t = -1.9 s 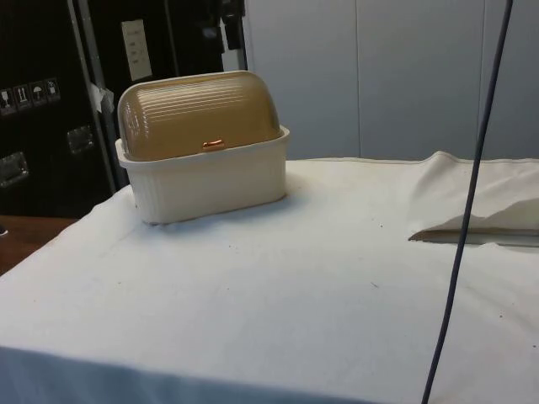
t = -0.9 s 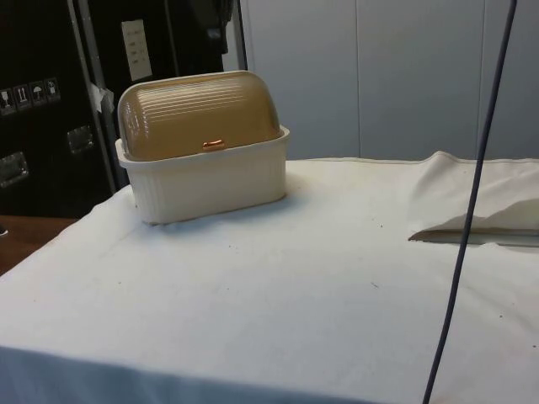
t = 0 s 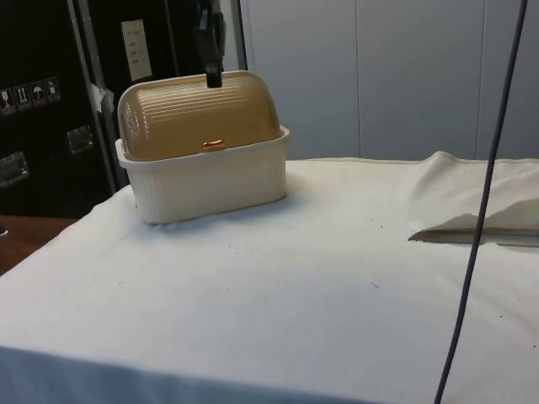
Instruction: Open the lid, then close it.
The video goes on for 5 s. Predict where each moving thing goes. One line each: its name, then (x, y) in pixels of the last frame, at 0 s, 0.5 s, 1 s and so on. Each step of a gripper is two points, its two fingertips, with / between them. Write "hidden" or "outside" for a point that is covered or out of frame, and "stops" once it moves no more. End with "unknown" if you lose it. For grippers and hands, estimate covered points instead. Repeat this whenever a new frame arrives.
black two-finger gripper: (214, 86)/(211, 64) (214, 98)/(211, 74) (213, 110)/(212, 85) (214, 120)/(215, 94) (217, 127)/(221, 104) (218, 133)/(227, 112) (223, 135)/(232, 117) (225, 139)/(235, 125) (223, 146)/(234, 136) (221, 153)/(233, 146) (221, 160)/(233, 156)

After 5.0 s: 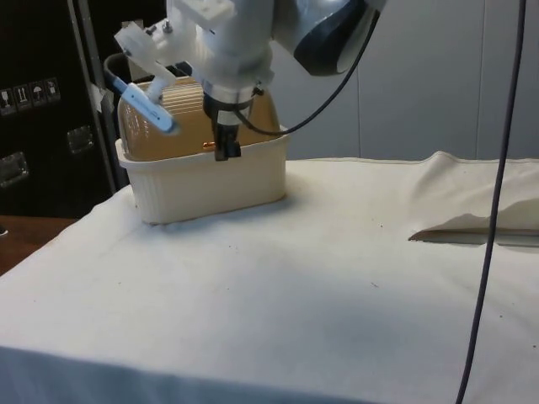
transparent ribbed lid with copper handle: (200, 116) (200, 116) (200, 116) (200, 116) (200, 116) (200, 116) (200, 116) (199, 115) (199, 112) (198, 108) (197, 104)
black two-finger gripper: (221, 160)/(233, 156) (218, 167)/(230, 170) (219, 167)/(230, 174) (219, 166)/(230, 175) (217, 162)/(228, 172) (214, 157)/(225, 168) (211, 153)/(222, 165) (209, 149)/(219, 164) (205, 135)/(216, 152) (200, 118)/(210, 135) (194, 100)/(204, 119)

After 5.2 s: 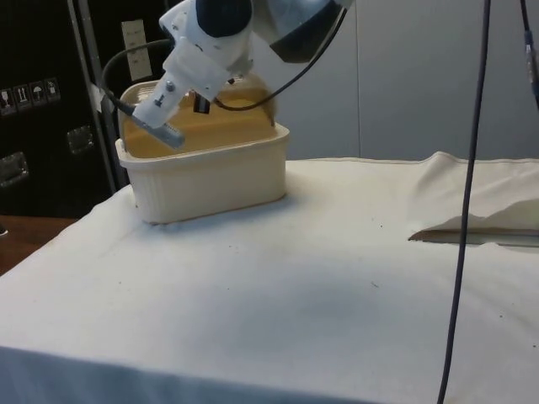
black two-finger gripper: (192, 93)/(201, 112) (188, 83)/(197, 101) (184, 72)/(193, 91) (179, 65)/(190, 83) (174, 61)/(184, 74) (171, 63)/(182, 73) (169, 66)/(179, 71) (167, 66)/(178, 68) (171, 61)/(182, 62) (172, 54)/(183, 55) (173, 52)/(184, 53)

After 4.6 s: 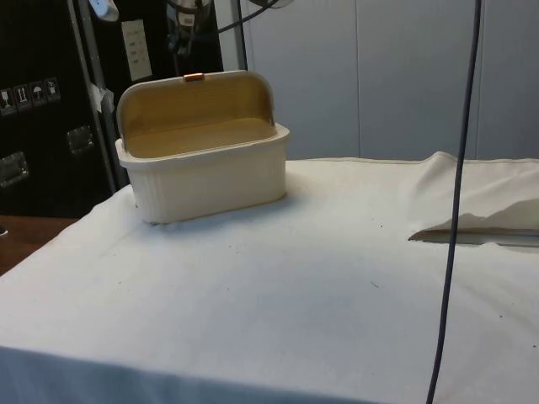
black two-finger gripper: (172, 53)/(183, 54) (173, 52)/(184, 52) (177, 55)/(188, 53) (182, 59)/(191, 55) (187, 64)/(194, 57) (190, 66)/(194, 58) (192, 65)/(194, 54) (195, 63)/(194, 50) (195, 58)/(193, 43) (195, 67)/(192, 53) (195, 76)/(192, 62)

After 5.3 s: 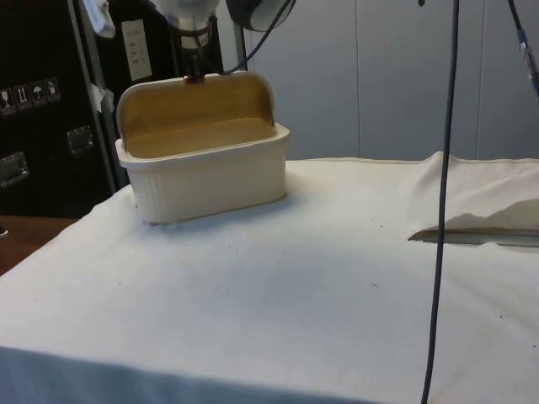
transparent ribbed lid with copper handle: (195, 104) (195, 102) (195, 100) (195, 101) (195, 102) (197, 111) (198, 116) stops
black two-finger gripper: (195, 82)/(191, 68) (193, 83)/(190, 67) (192, 85)/(189, 67) (191, 91)/(189, 71) (191, 99)/(189, 77) (191, 105)/(188, 82) (191, 109)/(187, 85) (198, 107)/(192, 84) (207, 108)/(199, 85) (216, 110)/(207, 87) (221, 112)/(212, 88)

